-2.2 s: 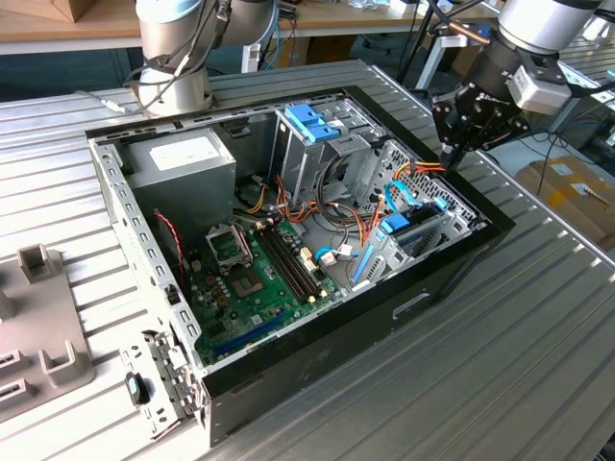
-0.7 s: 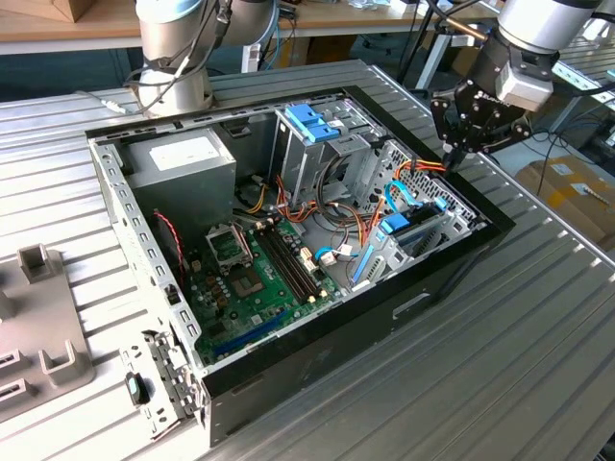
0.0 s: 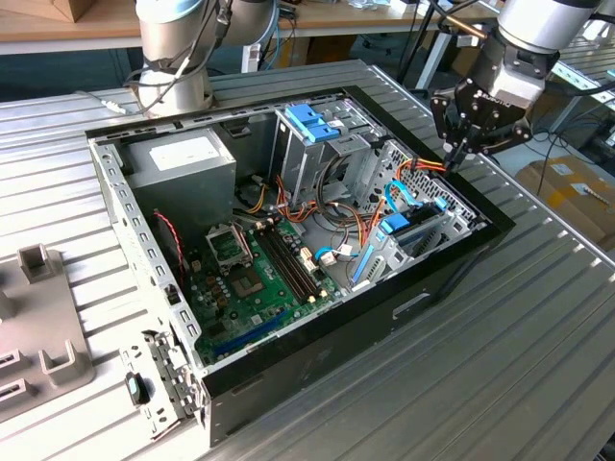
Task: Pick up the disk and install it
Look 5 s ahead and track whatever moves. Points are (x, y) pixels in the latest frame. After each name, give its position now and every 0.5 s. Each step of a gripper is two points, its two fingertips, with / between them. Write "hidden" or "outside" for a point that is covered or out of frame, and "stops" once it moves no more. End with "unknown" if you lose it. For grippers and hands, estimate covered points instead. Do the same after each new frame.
black SATA power connector with coloured wires: (448, 170) (448, 170) (446, 171) (442, 174) (438, 176) (435, 178) stops
gripper: (449, 162)/(454, 164) (450, 163)/(454, 164) (451, 163)/(455, 165) (450, 163)/(454, 165) (443, 166)/(447, 168) (438, 171)/(443, 173) stops

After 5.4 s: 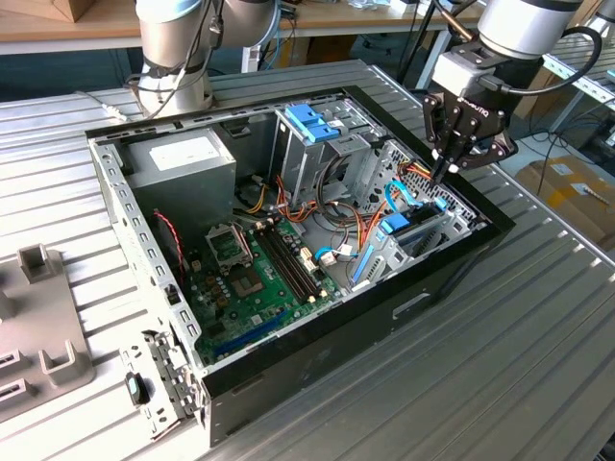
black SATA power connector with coloured wires: (432, 181) (431, 184) (430, 186) (428, 189) (425, 192) (424, 194) stops
gripper: (440, 174)/(444, 177) (439, 177)/(443, 180) (438, 178)/(442, 181) (433, 182)/(437, 185) (433, 184)/(436, 187) (433, 184)/(436, 187) (434, 186)/(437, 189) stops

